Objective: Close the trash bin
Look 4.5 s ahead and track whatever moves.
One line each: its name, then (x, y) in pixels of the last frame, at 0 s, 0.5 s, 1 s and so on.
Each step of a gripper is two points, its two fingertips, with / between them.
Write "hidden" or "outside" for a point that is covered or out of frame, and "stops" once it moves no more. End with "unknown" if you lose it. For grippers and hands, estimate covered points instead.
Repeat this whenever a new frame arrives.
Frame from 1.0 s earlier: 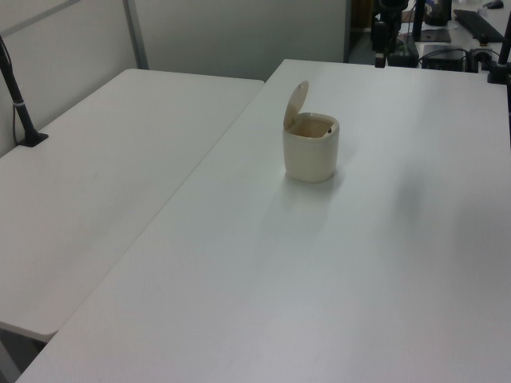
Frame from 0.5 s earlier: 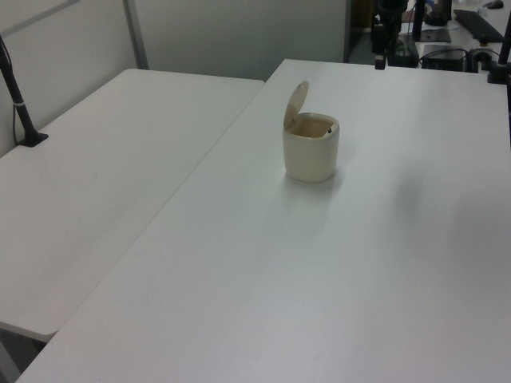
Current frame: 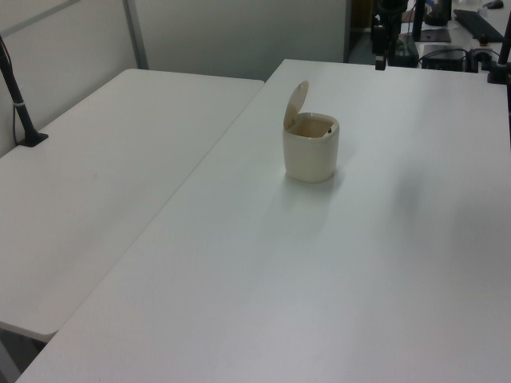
cream trash bin lid: (296, 105) (296, 105) (296, 105) (296, 105) (300, 107) (307, 116) (310, 125) stops
gripper: (391, 57)/(381, 70) (386, 67)/(385, 69) (346, 71)/(346, 71) (295, 70)/(295, 70) (292, 92)/(292, 92) (314, 111)/(314, 111) (322, 127)/(322, 127) (322, 128)/(322, 128) (341, 106)/(339, 108) (388, 54)/(378, 68)

